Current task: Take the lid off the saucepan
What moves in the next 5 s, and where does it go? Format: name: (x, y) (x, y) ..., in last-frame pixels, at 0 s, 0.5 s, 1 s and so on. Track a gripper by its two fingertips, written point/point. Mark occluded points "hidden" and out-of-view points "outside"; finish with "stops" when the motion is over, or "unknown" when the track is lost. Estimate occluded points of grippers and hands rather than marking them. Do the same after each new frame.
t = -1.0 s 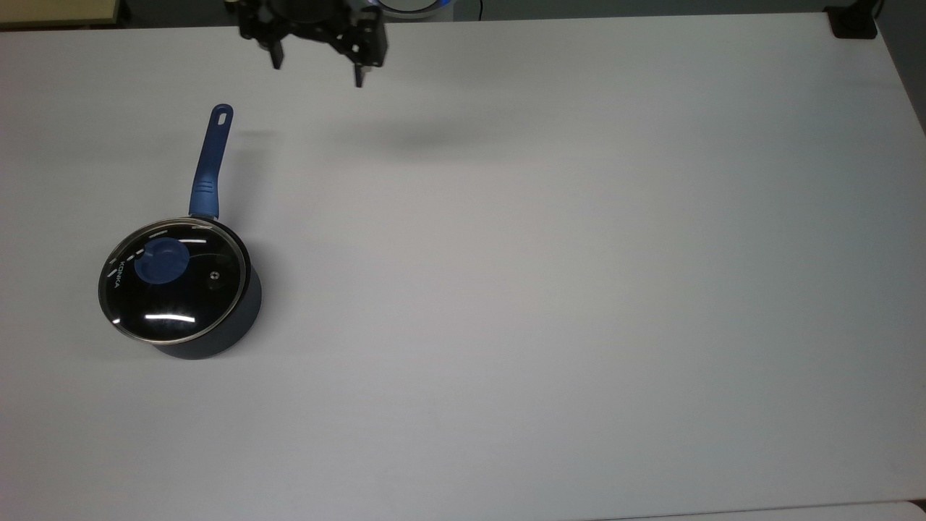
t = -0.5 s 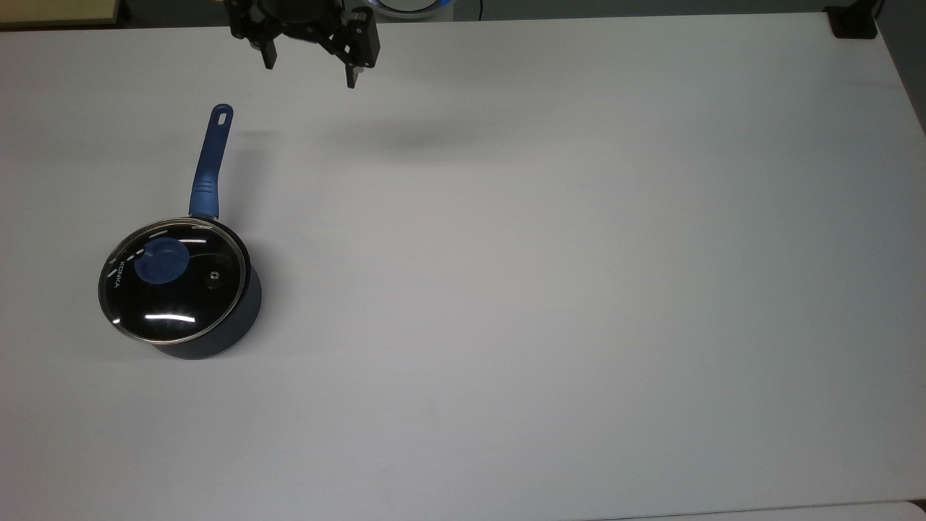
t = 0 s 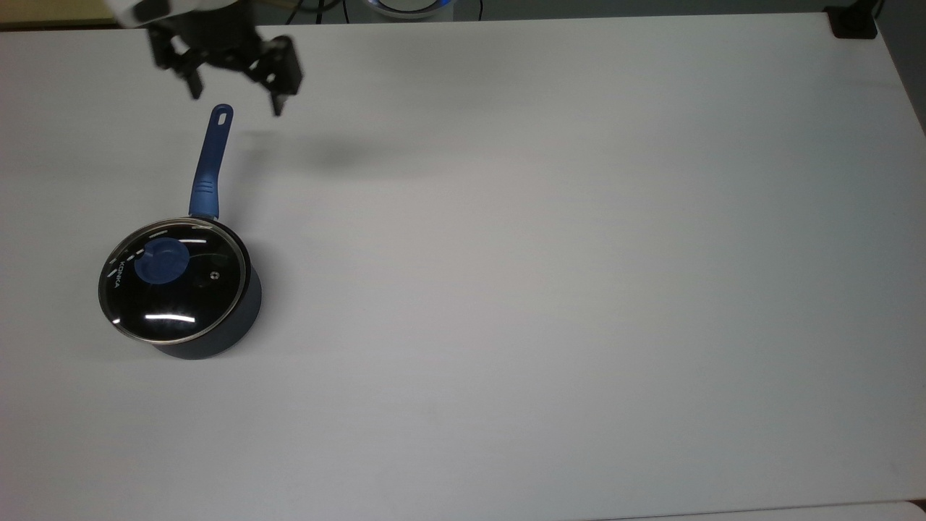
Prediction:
glass lid with blue knob: (172, 279) (172, 279) (172, 279) (172, 279) (171, 279) (167, 279) (171, 265) (231, 232) (343, 212) (411, 208) (424, 208)
gripper: (199, 97)/(273, 112) (146, 188)/(215, 206) (123, 233)/(189, 254) (125, 246)/(189, 269) (132, 256)/(183, 275) (130, 254)/(188, 274) (146, 253)/(188, 266) (183, 212)/(228, 222) (344, 202)/(388, 200) (407, 195)/(446, 190) (410, 192)/(451, 187)

